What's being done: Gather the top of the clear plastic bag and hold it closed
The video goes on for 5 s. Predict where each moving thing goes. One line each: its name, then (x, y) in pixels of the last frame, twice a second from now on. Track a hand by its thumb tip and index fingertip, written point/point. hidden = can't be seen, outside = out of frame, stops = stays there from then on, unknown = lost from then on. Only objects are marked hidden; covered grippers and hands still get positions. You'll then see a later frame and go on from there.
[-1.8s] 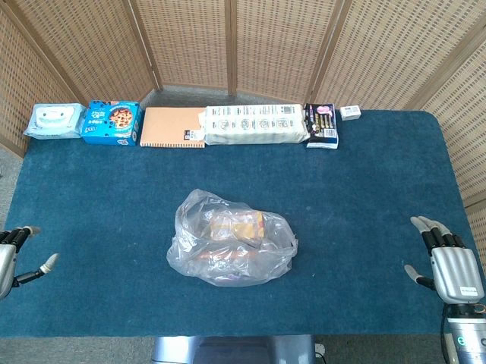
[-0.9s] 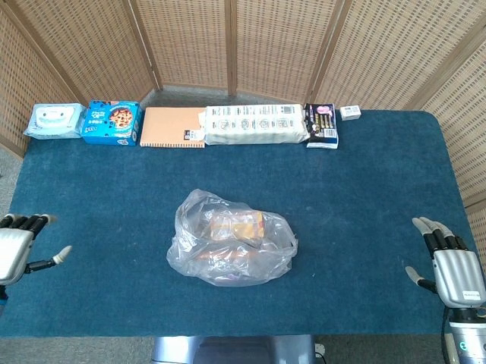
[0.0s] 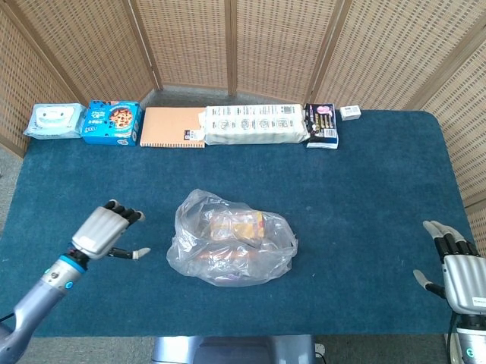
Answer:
left robot hand: (149, 249)/(144, 218) (178, 253)/(175, 221) (203, 253)/(200, 219) (213, 249)/(210, 217) (206, 236)/(212, 212) (198, 218)/(210, 206) (184, 198)/(200, 202) (190, 203)/(205, 209) (204, 195)/(225, 202) (192, 182)/(219, 194) (165, 179)/(191, 194)
right robot hand: (415, 271)/(424, 222) (421, 274)/(433, 225) (426, 276)/(440, 227) (430, 276)/(444, 227) (432, 276)/(448, 227) (433, 275)/(449, 226) (431, 275)/(447, 226) (433, 274)/(450, 226) (435, 274)/(452, 226) (434, 273)/(452, 225) (430, 272)/(447, 224)

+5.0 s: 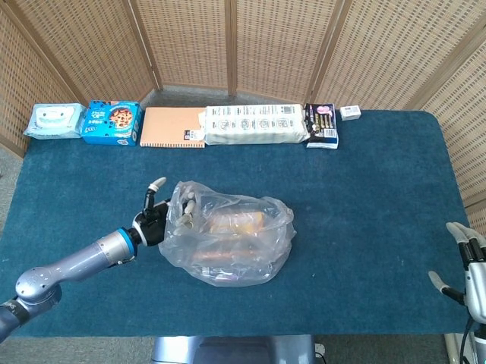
clear plastic bag with groceries: (226, 234) (228, 235) (233, 237) (235, 235) (231, 227) (231, 226) (232, 225) (233, 226) stops
left robot hand: (165, 179)/(191, 194) (180, 184)/(206, 196) (200, 184)/(227, 193) (193, 171)/(226, 177) (170, 162)/(203, 167) (175, 169)/(187, 175) (177, 175)/(173, 190) (179, 176)/(171, 196) (190, 178)/(182, 199) (201, 180)/(193, 200) (195, 172)/(188, 194)
right robot hand: (430, 272)/(447, 224) (434, 273)/(452, 225) (437, 274)/(457, 225) (438, 274)/(459, 225) (432, 272)/(452, 223) (420, 265)/(435, 217) (385, 250)/(394, 202) (351, 238)/(358, 191) (325, 229)/(331, 185) (321, 227)/(327, 184) (332, 234)/(336, 192)

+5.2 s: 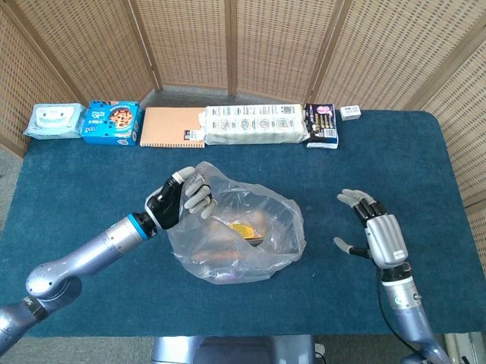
left robot hand: (194, 169)/(188, 191) (197, 167)/(191, 188) (203, 166)/(198, 188) (206, 166)/(200, 188) (201, 167)/(195, 189) (191, 170)/(185, 192) (189, 167)/(184, 190) (198, 168)/(199, 190) (207, 174)/(211, 194) (211, 178)/(225, 196) (208, 174)/(238, 194)
right robot hand: (335, 239)/(338, 196) (310, 246)/(310, 204) (290, 244)/(287, 203) (281, 241)/(279, 216) (289, 228)/(296, 219) (296, 223)/(308, 218) (295, 217)/(307, 211) (291, 216)/(293, 177) (285, 213)/(287, 160) (279, 210)/(281, 155) (274, 207)/(275, 152)

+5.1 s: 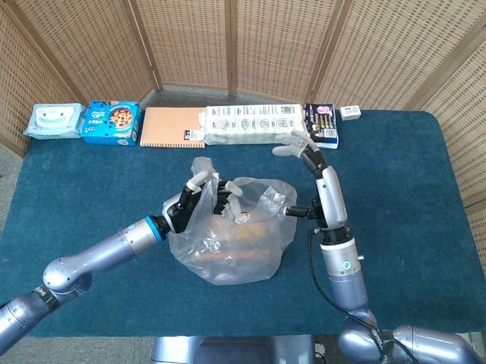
clear plastic bag with groceries: (232, 226) (232, 225) (233, 226) (234, 227) (235, 228) (236, 227) (236, 226) (233, 224) (232, 220) (230, 217) (228, 214)
left robot hand: (207, 174)/(241, 193) (211, 174)/(247, 191) (219, 179)/(254, 194) (227, 187)/(262, 201) (233, 191)/(269, 210) (238, 195)/(274, 218) (237, 191)/(267, 216) (225, 177)/(248, 206) (207, 158)/(235, 190) (200, 152)/(230, 184) (194, 146)/(226, 178)
right robot hand: (273, 206)/(273, 151) (268, 207)/(267, 152) (259, 211)/(257, 156) (256, 210)/(255, 156) (250, 207)/(250, 155) (243, 200)/(246, 149) (244, 194)/(246, 148) (249, 192)/(248, 150) (256, 200)/(255, 158) (271, 202)/(273, 160) (294, 202)/(299, 160)

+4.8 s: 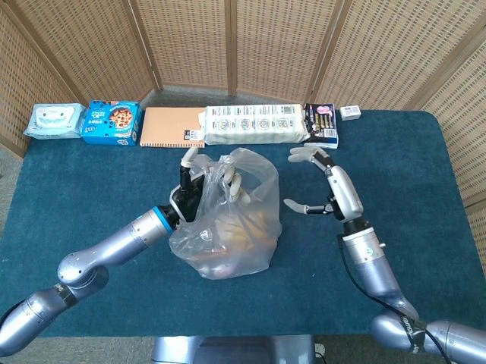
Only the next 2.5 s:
clear plastic bag with groceries: (228, 215) (227, 214) (229, 216) (229, 215) (226, 212) (230, 197)
left robot hand: (195, 149)/(227, 180) (191, 143)/(224, 176) (188, 138)/(221, 171) (202, 135)/(216, 161) (229, 138)/(216, 160) (242, 124)/(224, 162)
right robot hand: (285, 201)/(289, 158) (308, 205)/(315, 162) (318, 207)/(327, 166) (332, 205)/(342, 165) (338, 208)/(347, 169) (351, 221)/(358, 184)

